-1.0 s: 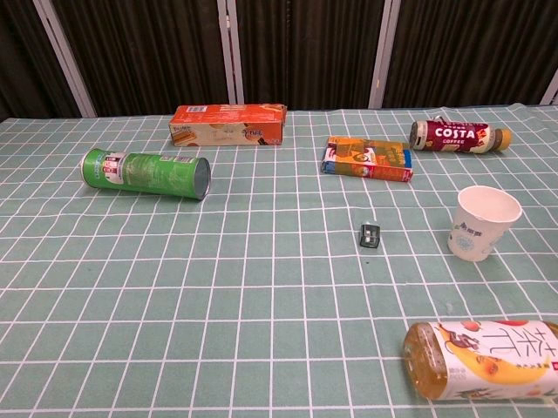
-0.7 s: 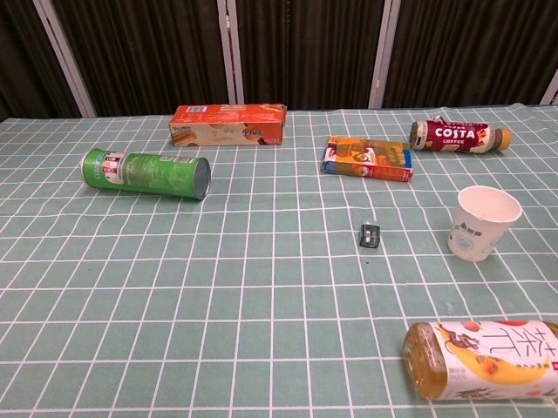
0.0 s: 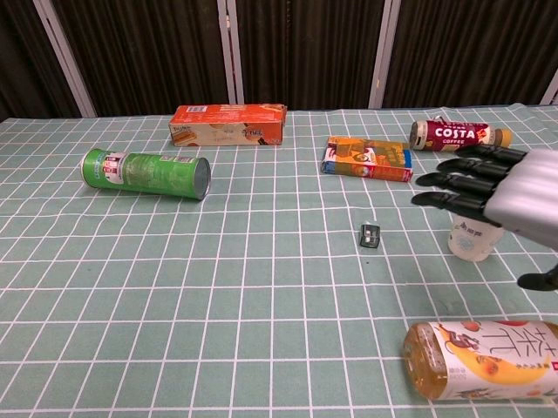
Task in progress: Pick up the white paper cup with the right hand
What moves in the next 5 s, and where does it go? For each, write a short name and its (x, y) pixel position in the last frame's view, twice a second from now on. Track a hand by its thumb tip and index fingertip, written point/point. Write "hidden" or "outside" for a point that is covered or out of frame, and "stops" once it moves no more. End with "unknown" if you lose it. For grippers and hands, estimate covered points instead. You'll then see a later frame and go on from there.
white paper cup: (482, 223) hidden (485, 222) (494, 223) (471, 223) (442, 248) (443, 271) (456, 285) (456, 284) (458, 286) (422, 243)
right robot hand: (518, 281)/(412, 200) (494, 271)/(389, 226) (519, 253)/(431, 219) (509, 248)/(444, 219) (483, 243)/(423, 208) (457, 273)/(392, 222) (473, 295)/(381, 232) (492, 307)/(377, 256) (481, 313)/(378, 280) (466, 312)/(387, 289) (430, 267)/(363, 230)

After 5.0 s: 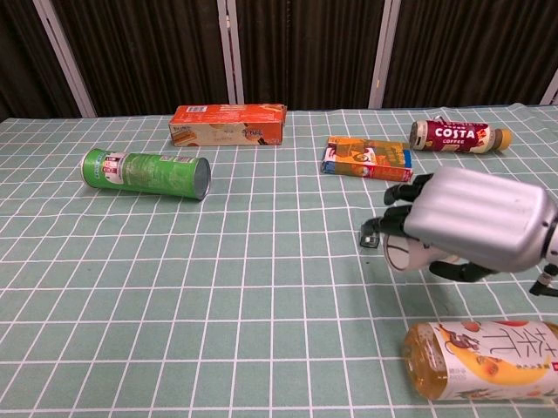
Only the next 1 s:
white paper cup: (422, 243) (385, 179) (369, 193)
right robot hand: (430, 267)/(363, 230) (370, 185)/(350, 137) (353, 195)/(343, 151)

